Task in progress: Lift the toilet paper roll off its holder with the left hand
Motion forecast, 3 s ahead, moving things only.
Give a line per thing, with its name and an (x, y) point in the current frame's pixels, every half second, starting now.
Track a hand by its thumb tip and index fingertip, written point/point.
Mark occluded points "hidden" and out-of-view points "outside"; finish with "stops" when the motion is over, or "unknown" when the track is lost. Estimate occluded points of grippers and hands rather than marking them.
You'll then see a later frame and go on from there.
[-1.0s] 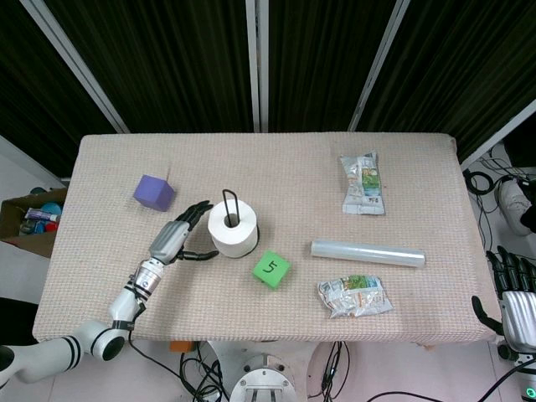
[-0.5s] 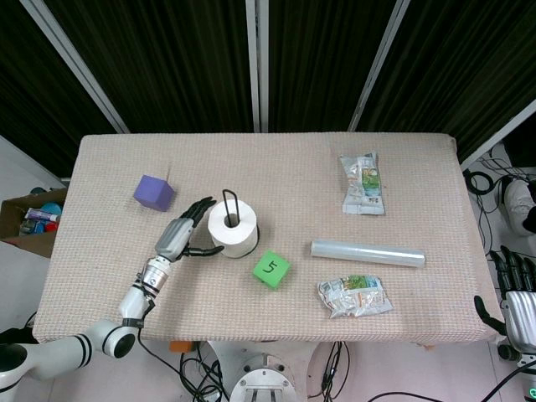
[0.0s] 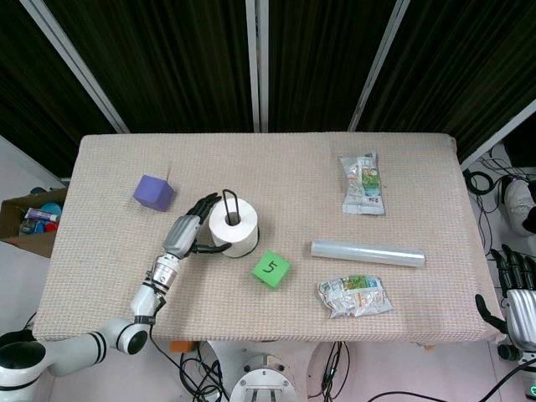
white toilet paper roll: (233, 229) (234, 227) (229, 218) (205, 194) (136, 176) (130, 227) (143, 240)
left robot hand: (231, 245)/(221, 198) (234, 250)/(226, 197) (229, 241)/(221, 189) (206, 222)/(190, 163) (142, 209)/(110, 144) (134, 251)/(116, 200) (143, 260)/(125, 210)
right robot hand: (478, 295)/(492, 250) (480, 295)/(494, 250) (481, 295)/(495, 250) (479, 295)/(494, 251) (473, 296)/(487, 251) stops

